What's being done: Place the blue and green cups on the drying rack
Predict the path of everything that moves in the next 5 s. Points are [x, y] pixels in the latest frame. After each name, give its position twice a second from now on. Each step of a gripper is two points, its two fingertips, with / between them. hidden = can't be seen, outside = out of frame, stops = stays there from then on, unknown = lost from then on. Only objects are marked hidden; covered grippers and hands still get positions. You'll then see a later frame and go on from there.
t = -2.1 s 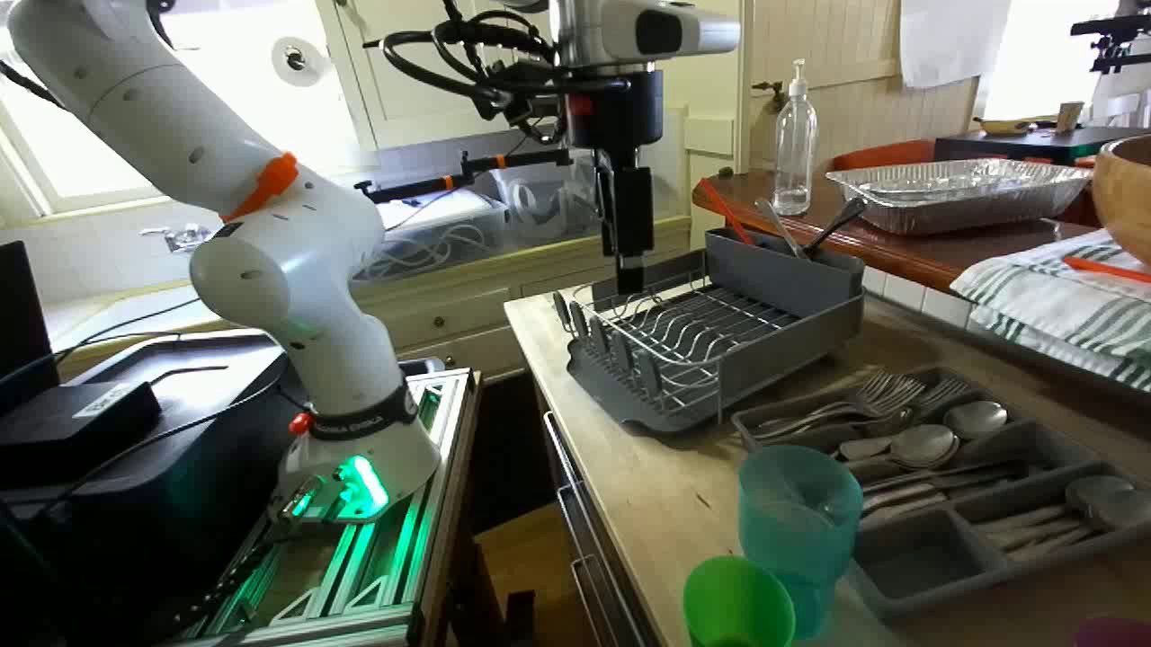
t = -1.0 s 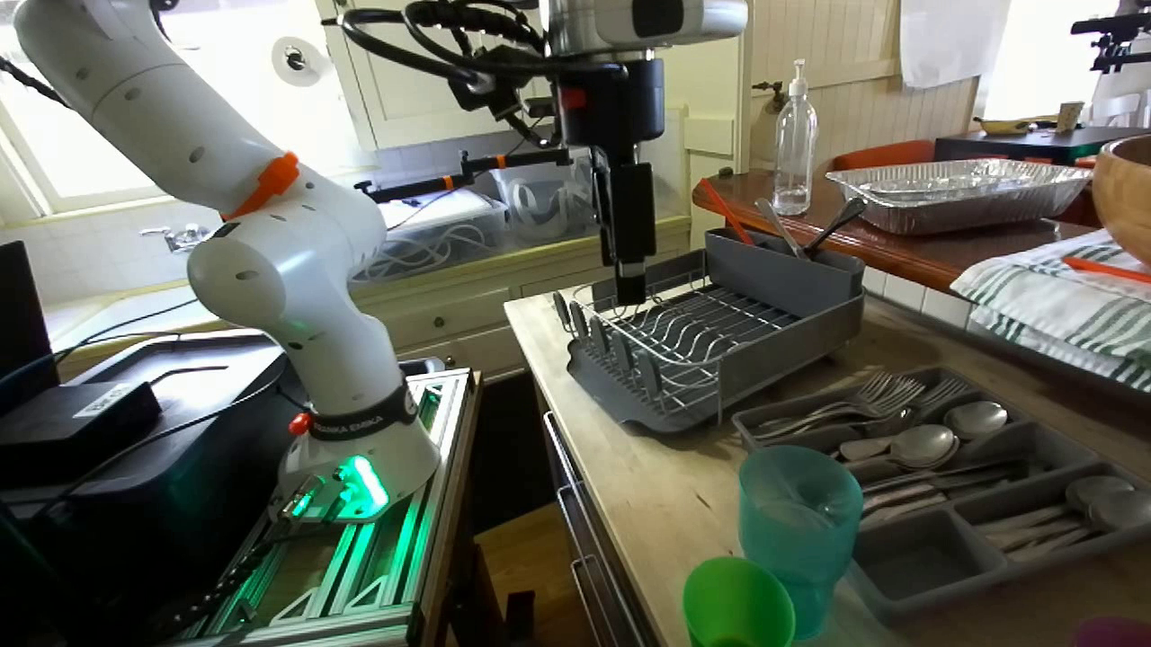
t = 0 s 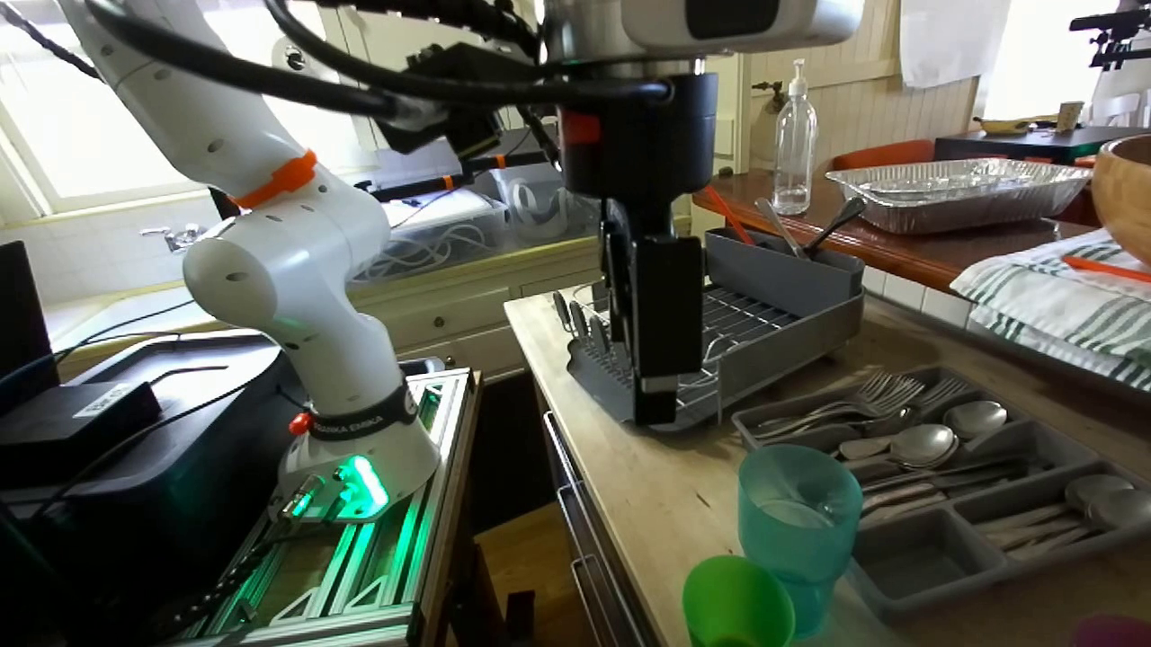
translucent blue cup: [798, 536] [798, 536] [798, 536] [798, 536] [798, 536] [798, 536] [797, 538] [791, 509] [781, 422] [768, 313] [764, 270]
gripper: [651, 423]/[623, 347] [706, 425]/[662, 352] [756, 454]/[697, 391] [765, 464]/[704, 402] [774, 505]/[697, 438] [788, 511]/[718, 461] [764, 504]/[744, 489] [739, 470]/[735, 466] [744, 394]/[739, 392] [730, 292]/[725, 293] [730, 255]/[725, 257]

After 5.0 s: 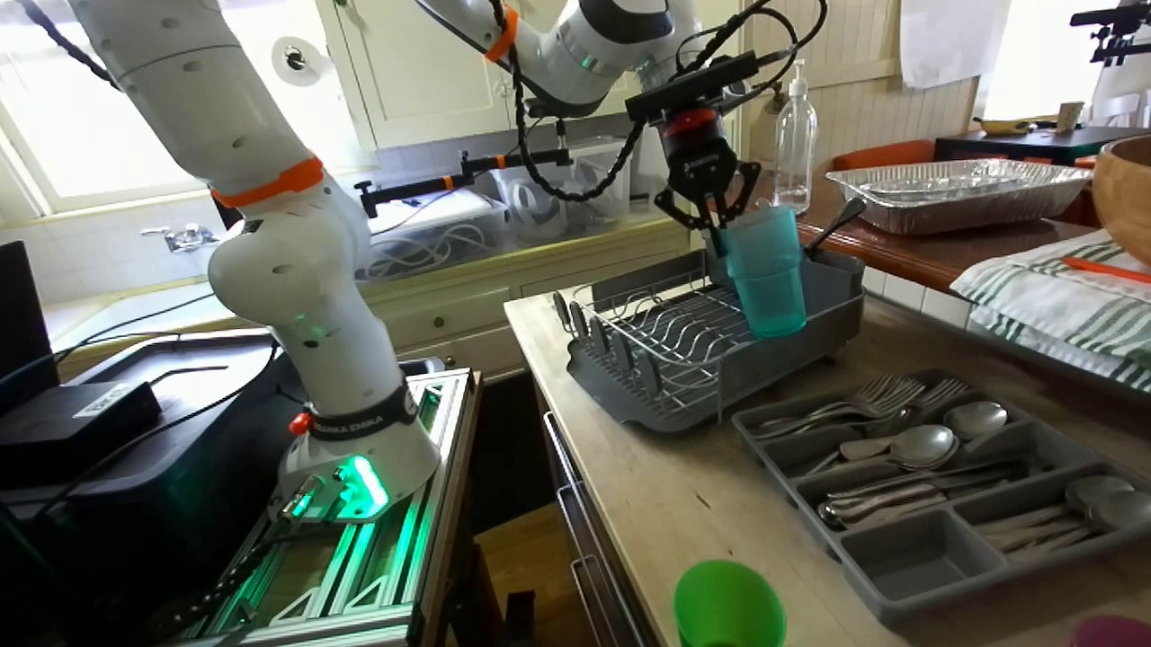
translucent blue cup: [764, 270] [768, 268] [777, 248] [778, 237] [762, 261] [768, 277] [782, 288] [790, 283] [775, 290] [754, 303] [750, 306]
gripper: [730, 255]/[725, 257] [733, 254]/[728, 255] [748, 233]/[744, 235] [754, 240]/[751, 243] [731, 267]/[727, 270] [744, 284]/[740, 287] [762, 309]/[759, 311] [780, 291]/[768, 300] [775, 266]/[736, 292] [752, 224]/[702, 254] [742, 213]/[685, 241]

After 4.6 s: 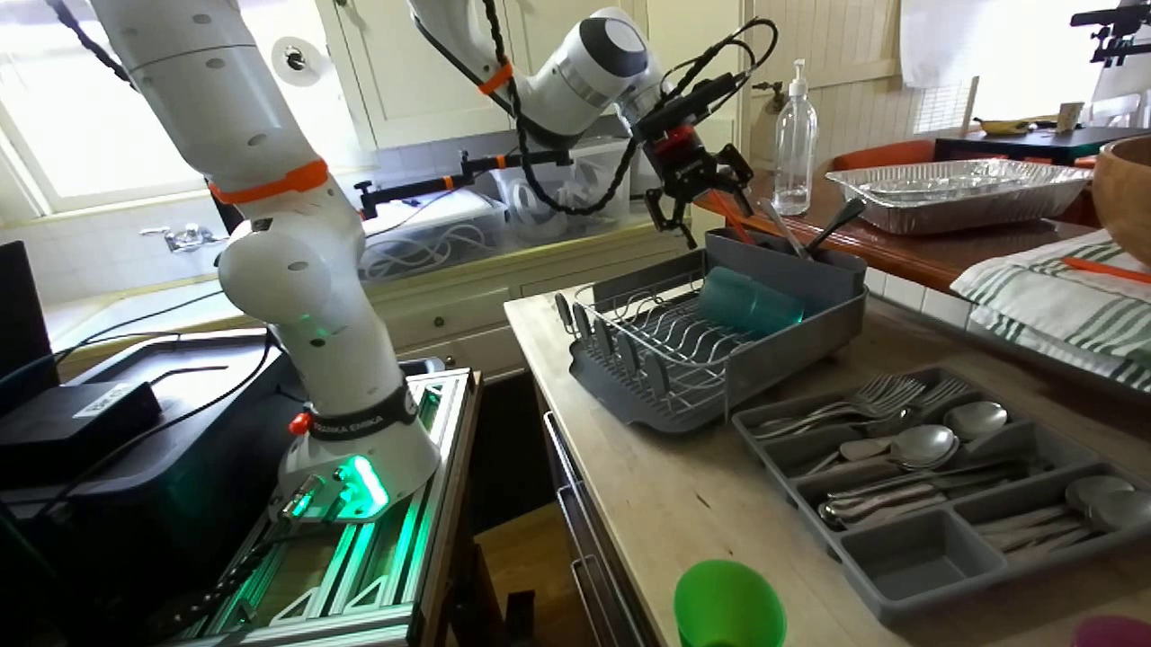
gripper: [749, 217]/[698, 247] [741, 215]/[681, 242] [741, 250]/[659, 267] [738, 290]/[650, 295] [700, 382]/[616, 354] [700, 495]/[626, 429] [712, 510]/[639, 438] [732, 639]/[662, 519] outside/[689, 557] outside/[703, 557] outside/[699, 554]

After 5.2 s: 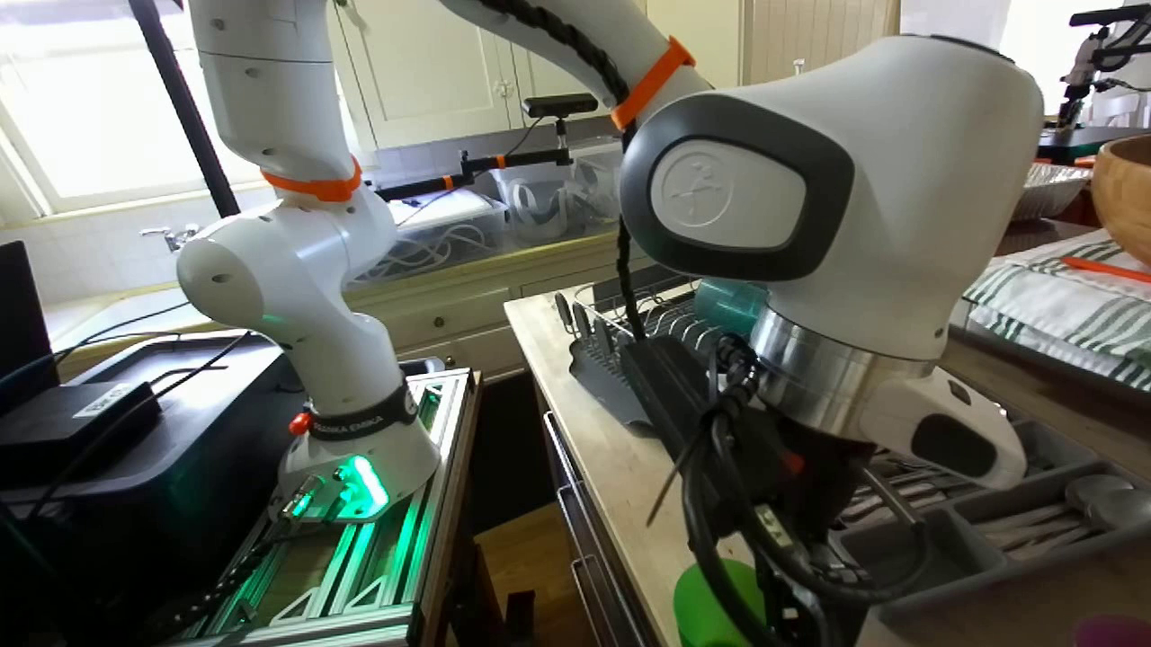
green cup: [728, 611] [728, 611] [728, 611] [730, 616] [734, 611] [720, 434] [700, 330] [674, 313] [663, 345] [680, 318] [708, 268]
gripper: outside/[700, 556] outside/[694, 561] outside/[693, 570] outside/[699, 587] outside/[708, 586] [750, 451]/[688, 410] [719, 262]/[659, 263] [695, 323]/[630, 304] [691, 354]/[625, 325] [730, 323]/[655, 305] [768, 247]/[707, 245]

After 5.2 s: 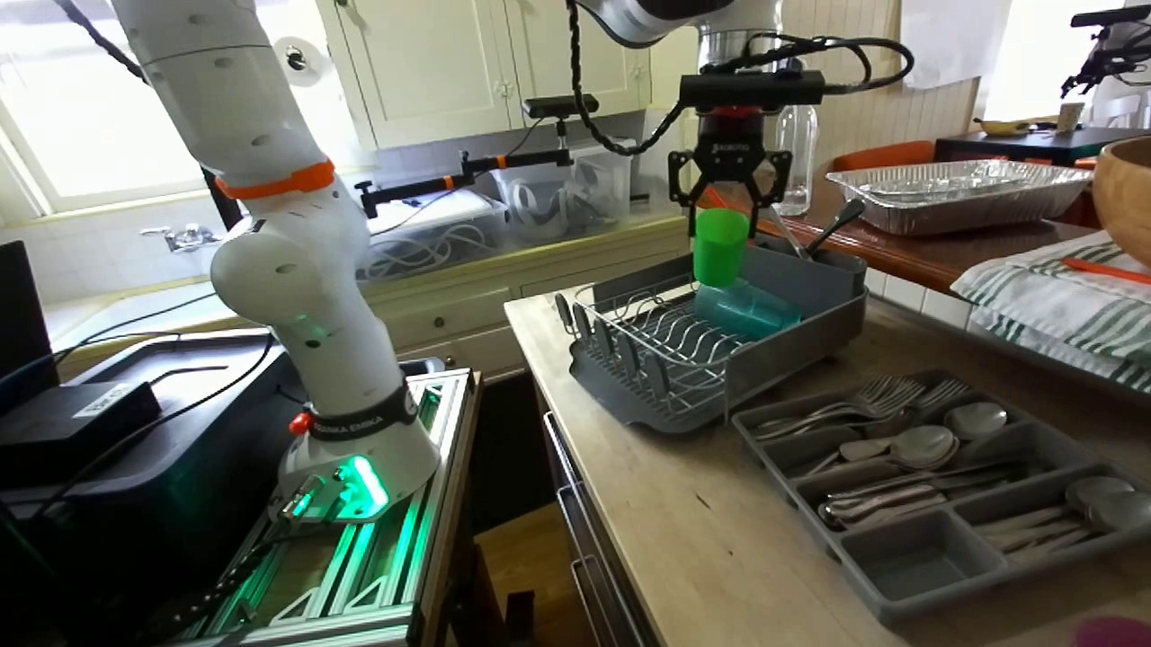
translucent blue cup: [750, 306] [750, 306] [750, 306] [750, 306] [759, 306] [768, 306] stops
green cup: [719, 248] [714, 233] [710, 230] [704, 235] [699, 260] [695, 286] [687, 290] [668, 286] [674, 302] [682, 299] [690, 296]
gripper: [748, 238]/[695, 237] [743, 225]/[691, 224] [734, 218]/[694, 225] [724, 222]/[691, 233] [709, 239]/[678, 249] [721, 279]/[685, 286] [724, 288]/[688, 293] [694, 279]/[648, 275] [714, 300]/[662, 294] [748, 308]/[691, 304] [724, 292]/[681, 288]

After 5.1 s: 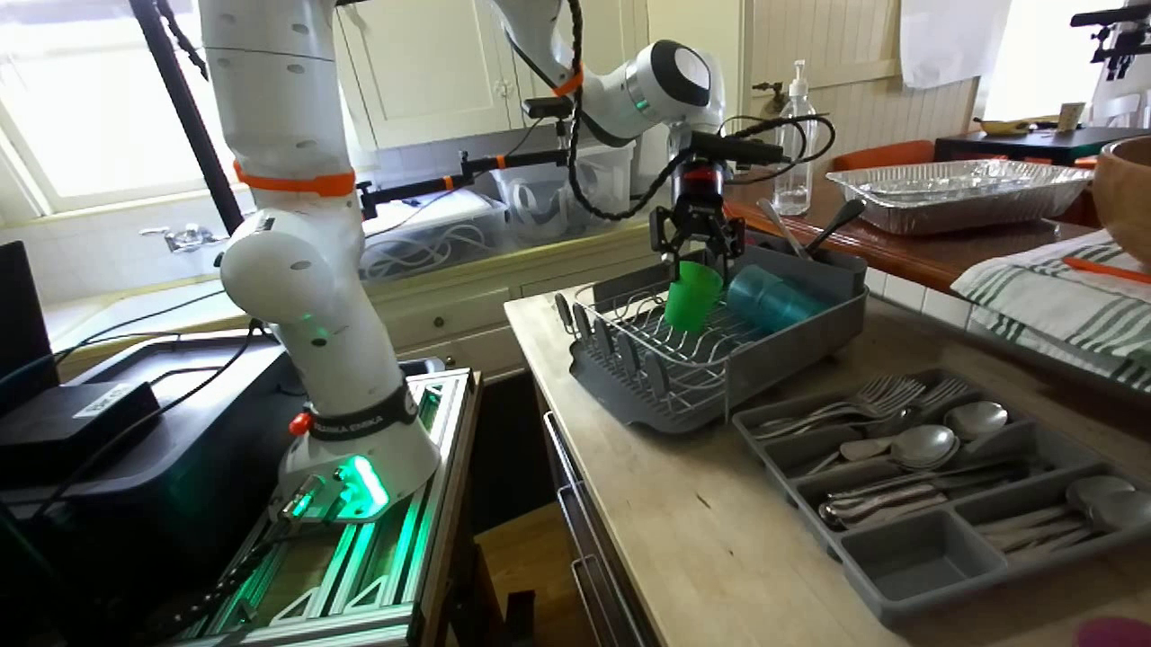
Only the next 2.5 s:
green cup: [692, 295] [691, 291] [693, 296] [698, 303] [696, 318] [682, 331]
gripper: [722, 285]/[679, 281] [718, 280]/[674, 277] [715, 282]/[664, 276] [734, 297]/[679, 291] [727, 312]/[675, 306] [716, 316]/[652, 302]

